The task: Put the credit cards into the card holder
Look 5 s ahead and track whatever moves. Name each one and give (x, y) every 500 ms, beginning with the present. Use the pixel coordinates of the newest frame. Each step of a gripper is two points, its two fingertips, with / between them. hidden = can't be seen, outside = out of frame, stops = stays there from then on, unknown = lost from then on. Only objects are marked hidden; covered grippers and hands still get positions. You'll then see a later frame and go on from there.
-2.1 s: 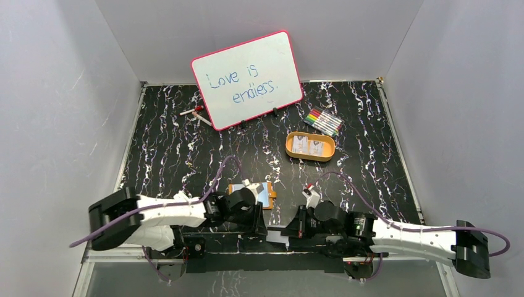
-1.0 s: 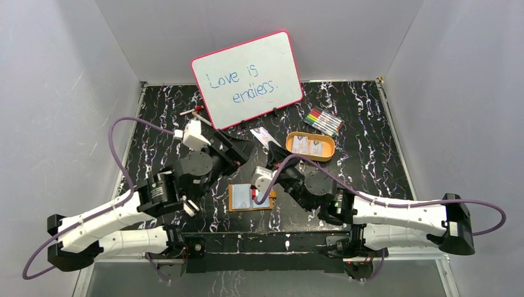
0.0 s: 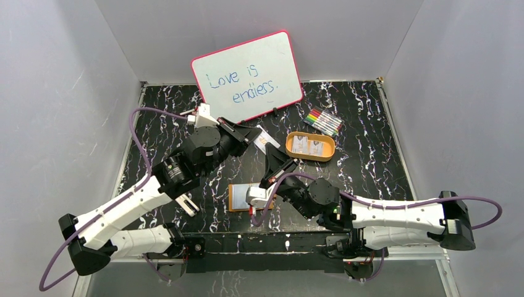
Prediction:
silver credit card: (266, 140) (238, 145) (238, 168) (262, 171) (262, 169) (262, 168) (261, 163) (260, 177) (259, 191) stops
robot's left gripper: (260, 130)/(261, 129) (233, 131)/(234, 130) (242, 155)/(243, 156) (268, 158)/(269, 159) (268, 154)/(268, 155) (268, 155)/(268, 156) (250, 153)/(260, 157) (213, 185)/(230, 179) (214, 198)/(230, 191) (220, 199)/(235, 192) (226, 199)/(238, 192)
robot's right gripper: (265, 144)/(265, 144) (247, 150)/(260, 125) (265, 162)/(267, 152) (274, 168)/(271, 161) (270, 172)/(268, 168) (267, 170)/(266, 166) (265, 163)/(265, 163) (265, 189)/(265, 189) (260, 190)/(260, 190) stops

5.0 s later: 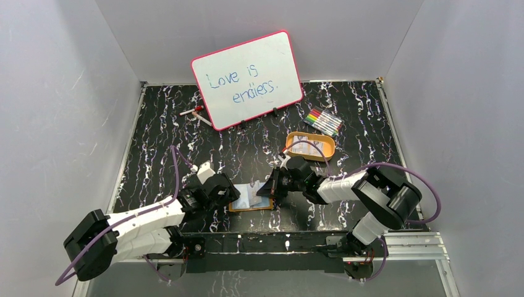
silver credit card: (259, 192) (258, 194) (257, 194) (254, 194) (249, 196) (247, 197) stops
robot's left gripper: (226, 199)/(238, 192) (226, 199)/(238, 193) (226, 200)/(237, 193) (227, 200)/(238, 194) (230, 199)/(235, 197) (231, 199)/(234, 197) (232, 199)/(235, 198) (230, 199)/(233, 198) (225, 198)/(228, 196) (246, 188)/(249, 187) (255, 196)/(257, 195)
robot's right gripper: (257, 193)/(257, 193) (260, 195)/(260, 195) (258, 195)/(258, 195) (255, 196)/(255, 196) (251, 198)/(251, 198) (248, 197)/(252, 200) (246, 197)/(251, 199) (244, 195)/(252, 197) (258, 186)/(268, 186) (274, 181)/(283, 180) (271, 179)/(278, 177)

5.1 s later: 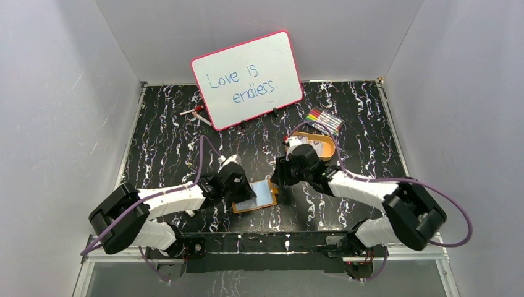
silver credit card: (244, 198) (241, 198) (239, 198) (239, 198) (239, 199) (239, 199) (239, 199) (243, 200) (248, 201) (250, 205) (252, 213)
orange card holder: (253, 196) (250, 196) (248, 196) (248, 196) (247, 196) (247, 196) (247, 196) (251, 197) (256, 198) (257, 204) (254, 211)
robot's left gripper: (254, 196)/(256, 195) (247, 196)/(249, 196) (246, 196)/(248, 196) (246, 196)/(248, 196) (247, 197)/(248, 196) (247, 197)/(248, 196) (247, 197)/(248, 196) (246, 197)/(248, 196) (237, 189)/(251, 185) (230, 207)/(244, 200) (239, 206)/(248, 201)
robot's right gripper: (271, 180)/(279, 177) (276, 194)/(287, 187) (269, 193)/(280, 184) (268, 192)/(278, 184) (265, 183)/(275, 177) (266, 179)/(275, 174) (265, 184)/(270, 182) (269, 182)/(269, 182) (280, 189)/(280, 189) (278, 192)/(278, 192) (266, 195)/(266, 195)

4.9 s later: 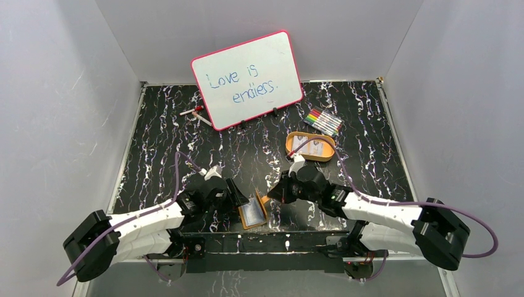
silver credit card: (252, 213) hidden (248, 222) (247, 222) (246, 223) hidden hidden hidden hidden hidden hidden
orange card holder: (254, 210) (252, 218) (249, 221) (249, 221) (248, 221) (241, 220) (238, 218) (239, 209) (251, 187) (264, 163) (266, 155)
robot's left gripper: (238, 206)/(248, 201) (235, 205)/(242, 201) (229, 204)/(237, 200) (225, 199)/(238, 192) (220, 212)/(232, 206) (222, 213)/(233, 205) (230, 212)/(234, 208) (232, 207)/(235, 204) (223, 198)/(233, 191) (223, 161)/(240, 163) (265, 166)/(278, 191)
robot's right gripper: (269, 194)/(269, 194) (255, 209)/(255, 209) (240, 219)/(251, 211) (254, 209)/(264, 202) (264, 219)/(271, 216) (245, 225)/(257, 219) (236, 219)/(247, 216) (242, 218)/(245, 218) (247, 207)/(249, 207) (268, 170)/(269, 170) (269, 154)/(271, 155)

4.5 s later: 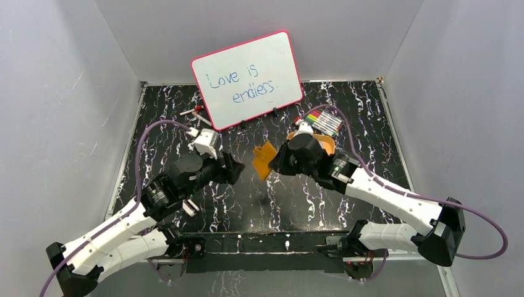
orange card holder: (265, 160) (266, 155) (266, 149) (266, 144) (266, 144) (265, 145) (262, 160) (265, 177) (277, 189) (280, 192) (269, 189)
robot's left gripper: (227, 160)/(245, 165) (267, 165)/(280, 190) (263, 152)/(279, 170) (245, 146)/(266, 165) (256, 155)/(270, 171) (259, 155)/(261, 158) (249, 169)/(252, 171) (259, 189)/(259, 192) (271, 203)/(271, 205) (270, 187)/(271, 208) (275, 190)/(278, 197)
robot's right gripper: (270, 165)/(271, 165) (269, 154)/(270, 155) (265, 146)/(266, 146) (269, 150)/(270, 151) (268, 151)/(269, 152) (266, 150)/(273, 152) (280, 166)/(295, 160) (289, 184)/(293, 163) (291, 192)/(290, 164) (282, 186)/(282, 183) (267, 179)/(267, 178)

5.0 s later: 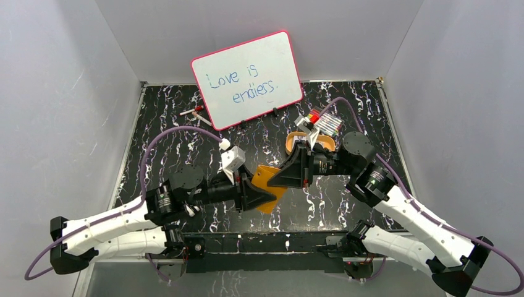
orange card holder: (269, 189) (262, 185) (255, 182) (256, 179) (258, 176) (258, 176) (258, 176) (266, 183) (280, 196) (279, 211) (270, 227)
robot's left gripper: (275, 191)/(277, 196) (260, 189)/(262, 191) (261, 182)/(262, 182) (265, 179)/(265, 179) (267, 178)/(267, 178) (267, 177)/(267, 177) (266, 177)/(266, 177) (261, 179)/(266, 178) (245, 185)/(254, 183) (246, 196)/(255, 194) (241, 201)/(250, 199)
robot's right gripper: (267, 180)/(267, 178) (275, 178)/(281, 169) (274, 184)/(281, 176) (270, 180)/(278, 172) (270, 172)/(276, 167) (273, 166)/(278, 163) (276, 165)/(276, 165) (282, 173)/(282, 173) (286, 190)/(286, 190) (285, 197)/(285, 197) (272, 225)/(272, 225)

